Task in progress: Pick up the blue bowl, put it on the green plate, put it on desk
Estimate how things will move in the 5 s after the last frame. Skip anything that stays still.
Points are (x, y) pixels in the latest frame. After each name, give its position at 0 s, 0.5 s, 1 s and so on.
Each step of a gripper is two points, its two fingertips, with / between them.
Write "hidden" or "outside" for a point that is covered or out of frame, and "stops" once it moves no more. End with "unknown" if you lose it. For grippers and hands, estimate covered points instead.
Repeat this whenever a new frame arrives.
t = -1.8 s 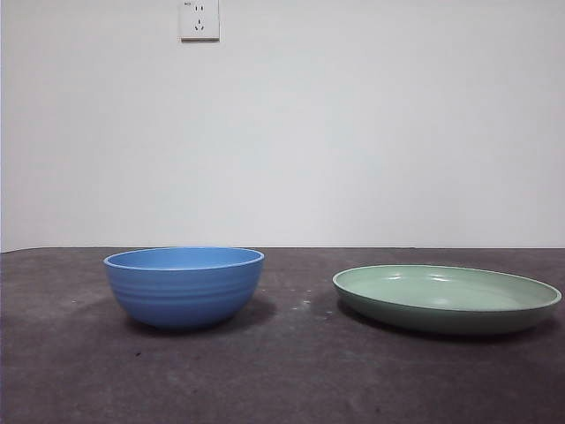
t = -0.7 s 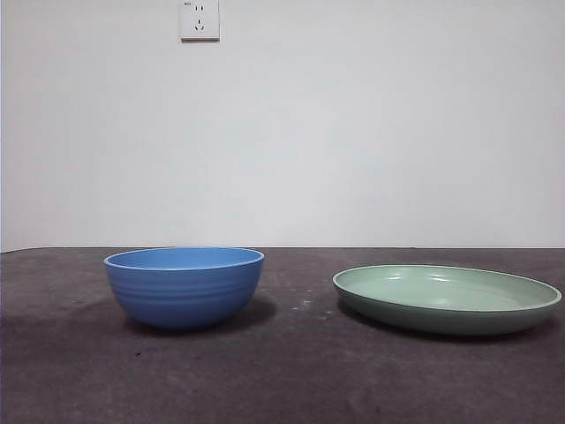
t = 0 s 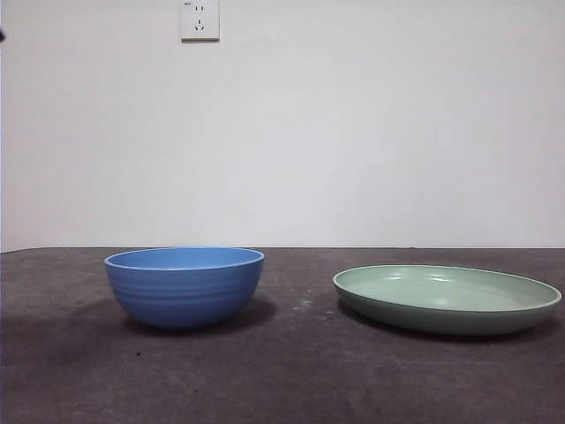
blue bowl: (184, 288) (184, 288) (184, 288) (184, 288) (184, 288) (184, 288) (190, 275) (315, 147) (415, 238) (426, 260) (434, 276)
left gripper: (0, 41)/(4, 35) (9, 19)/(20, 12) (8, 103)/(60, 35) (65, 164)/(126, 134) (96, 265)/(157, 258) (113, 284)/(138, 278) (134, 259)/(142, 258) (254, 144)/(262, 142) (350, 227)/(357, 225) (349, 239)/(371, 235) (338, 204)/(372, 196)

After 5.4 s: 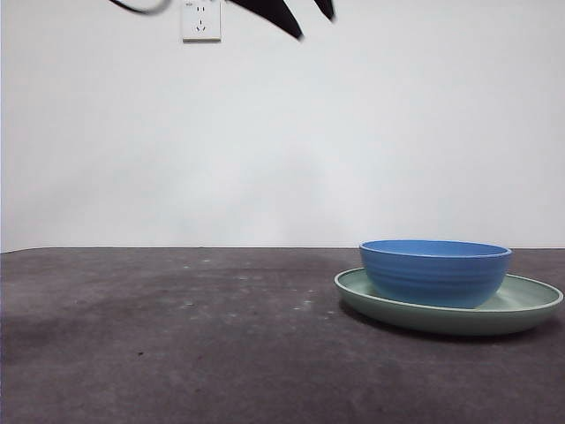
blue bowl: (434, 276) (434, 276) (434, 276) (434, 276) (434, 276) (434, 276) (434, 276) (434, 276) (434, 276) (430, 258) (408, 209)
green plate: (447, 299) (447, 299) (447, 299) (447, 299) (447, 299) (447, 299) (447, 299) (447, 299) (447, 299) (442, 280) (418, 231)
left gripper: (299, 37)/(332, 19) (185, 35)/(219, 9) (172, 103)/(201, 64) stops
right gripper: outside outside outside outside outside (537, 193)/(563, 208) (523, 257)/(561, 272) (520, 281)/(550, 293) (525, 290)/(540, 297) (523, 277)/(532, 279) (498, 228)/(506, 231)

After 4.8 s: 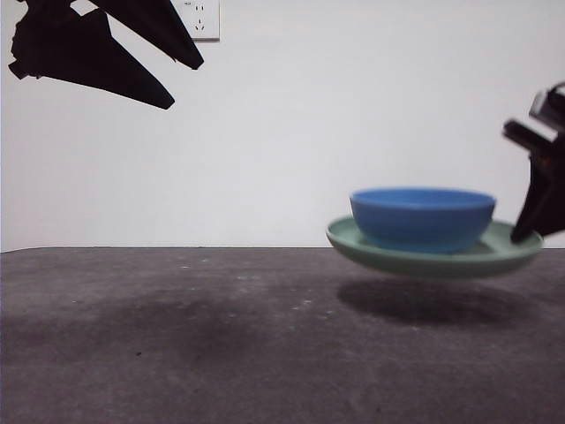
blue bowl: (423, 223) (382, 185) (315, 197) (294, 246) (291, 274) stops
green plate: (434, 246) (391, 208) (323, 221) (302, 270) (297, 297) stops
left gripper: (170, 106)/(200, 66) (170, 106)/(200, 66) (170, 106)/(200, 66) (170, 106)/(200, 66) (170, 106)/(200, 66) (170, 106)/(200, 66) (170, 106)/(200, 66) (170, 106)/(200, 66) (170, 106)/(200, 66) (172, 103)/(197, 70) (176, 96)/(191, 77)
right gripper: (514, 240)/(522, 243) (470, 209)/(478, 212) (407, 217)/(415, 220) (389, 262)/(397, 265) (382, 284)/(396, 290) (376, 271)/(400, 282) (391, 201)/(420, 216) (426, 92)/(453, 117) (462, 63)/(488, 96) (473, 66)/(494, 93) (476, 71)/(489, 87)

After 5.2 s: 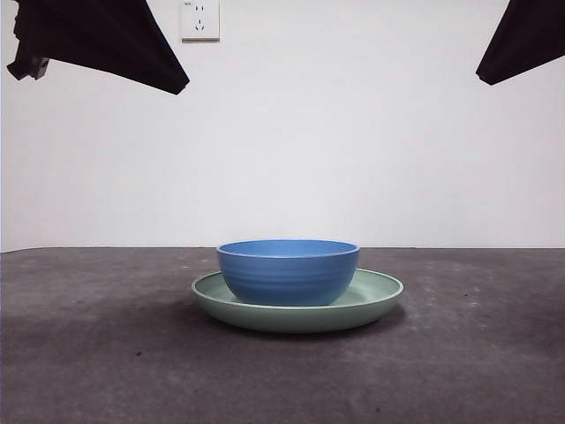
left gripper: (179, 92)/(187, 82) (174, 81)/(182, 72) (154, 34)/(162, 26) outside outside outside outside outside outside outside outside

